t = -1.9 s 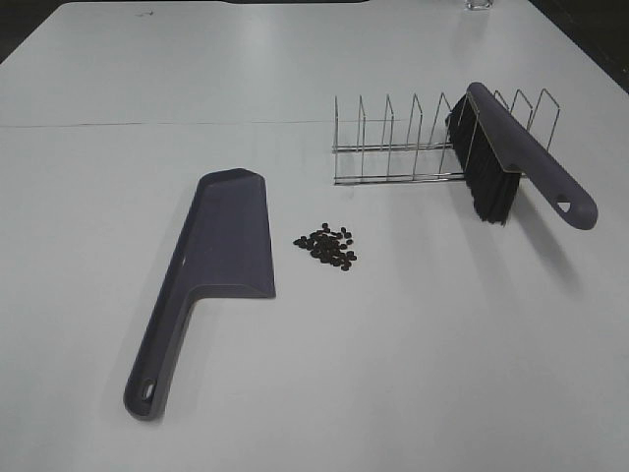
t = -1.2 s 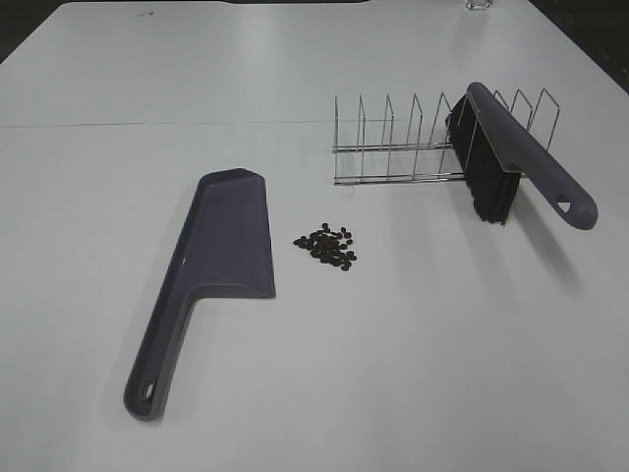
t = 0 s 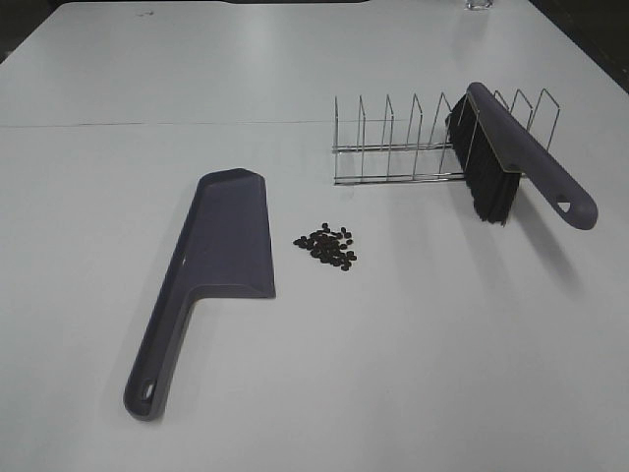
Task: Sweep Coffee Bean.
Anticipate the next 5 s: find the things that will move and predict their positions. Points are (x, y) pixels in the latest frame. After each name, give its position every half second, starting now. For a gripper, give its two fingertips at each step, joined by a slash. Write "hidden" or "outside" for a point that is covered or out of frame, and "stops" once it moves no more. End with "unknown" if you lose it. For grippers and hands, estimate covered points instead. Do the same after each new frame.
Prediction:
left gripper: outside outside outside outside outside outside (0, 313)/(85, 318) (55, 304)/(159, 311) (103, 320)/(196, 324) (134, 327)/(197, 329) (144, 327)/(186, 330)

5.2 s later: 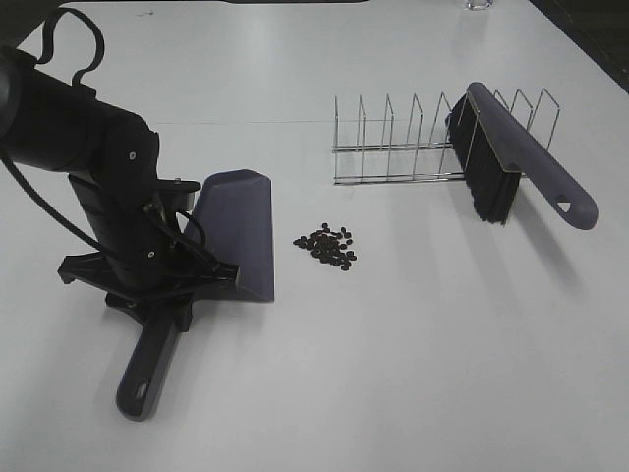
hand brush with black bristles: (511, 158) (511, 158) (511, 158) (511, 158) (511, 158) (511, 158) (511, 158) (511, 158) (512, 158) (517, 157) (530, 152)
left gripper: (145, 326)/(184, 330) (140, 322)/(178, 327) (135, 317)/(173, 322) (133, 318)/(171, 323) (130, 321)/(169, 327) (130, 322)/(168, 327) stops
right gripper: outside outside outside outside outside (496, 110)/(577, 119) (481, 129)/(555, 135) (469, 150)/(535, 153) (473, 157)/(526, 158) (486, 161)/(515, 159) (495, 157)/(528, 154)

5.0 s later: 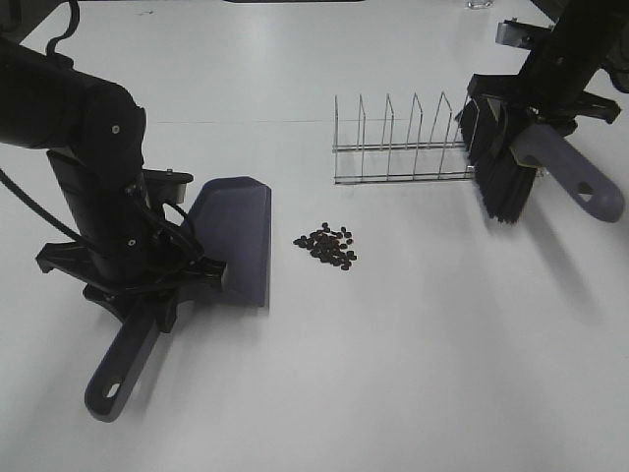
purple-grey dustpan: (196, 274) (207, 274) (211, 277) (209, 280) (206, 281) (204, 281) (205, 281) (207, 283) (211, 285) (212, 287) (209, 290)
hand brush with black bristles: (530, 152) (565, 155) (543, 190) (480, 227) (384, 252) (298, 256) (281, 216) (323, 170) (403, 143) (452, 188) (540, 214)
pile of coffee beans: (327, 247) (327, 247) (327, 247) (327, 247) (327, 247) hidden (225, 246) (229, 245) stops
left gripper: (127, 325)/(165, 331) (137, 323)/(176, 331) (138, 324)/(176, 334) (135, 326)/(171, 338) (131, 328)/(167, 340) (129, 329)/(165, 341) (130, 329)/(167, 341) (133, 330)/(170, 343) (137, 334)/(173, 347) (138, 336)/(174, 349) (135, 339)/(171, 352)
right gripper: (495, 157)/(528, 154) (535, 166)/(573, 162) (504, 198)/(540, 193) (440, 233)/(473, 227) (353, 253)/(383, 247) (269, 250)/(301, 248) (254, 207)/(286, 212) (289, 171)/(323, 171) (364, 148)/(401, 143) (413, 197)/(449, 190) (499, 219)/(535, 213)

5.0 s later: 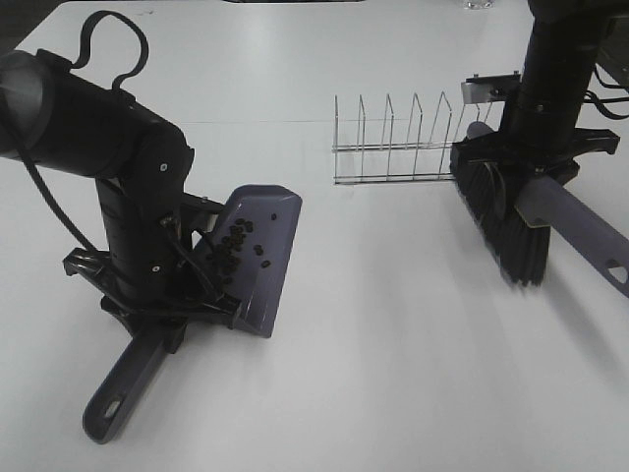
purple-grey dustpan: (209, 290) (209, 290) (209, 290) (209, 290) (209, 291) (208, 291) (208, 292) (215, 287) (229, 274) stops
hand brush with black bristles: (540, 214) (535, 222) (498, 200) (486, 179) (480, 168) (489, 170) stops
pile of coffee beans: (230, 250) (230, 250) (230, 250) (230, 250) (229, 250) (229, 251) (228, 251) (232, 246) (242, 240) stops
left gripper: (135, 339)/(171, 352) (135, 339)/(171, 352) (135, 339)/(171, 352) (135, 339)/(171, 352) (134, 340)/(170, 354) (134, 340)/(170, 354) (134, 342)/(171, 355) (143, 339)/(180, 350) (162, 327)/(201, 335) (154, 313)/(210, 324) outside
right gripper: (499, 219)/(535, 213) (496, 229)/(530, 224) (466, 202)/(497, 200) (456, 184)/(487, 183) (452, 174)/(483, 174) (442, 166)/(491, 167) (440, 146)/(495, 148) (439, 99)/(494, 106) (487, 89)/(551, 99) (580, 112)/(611, 123) outside

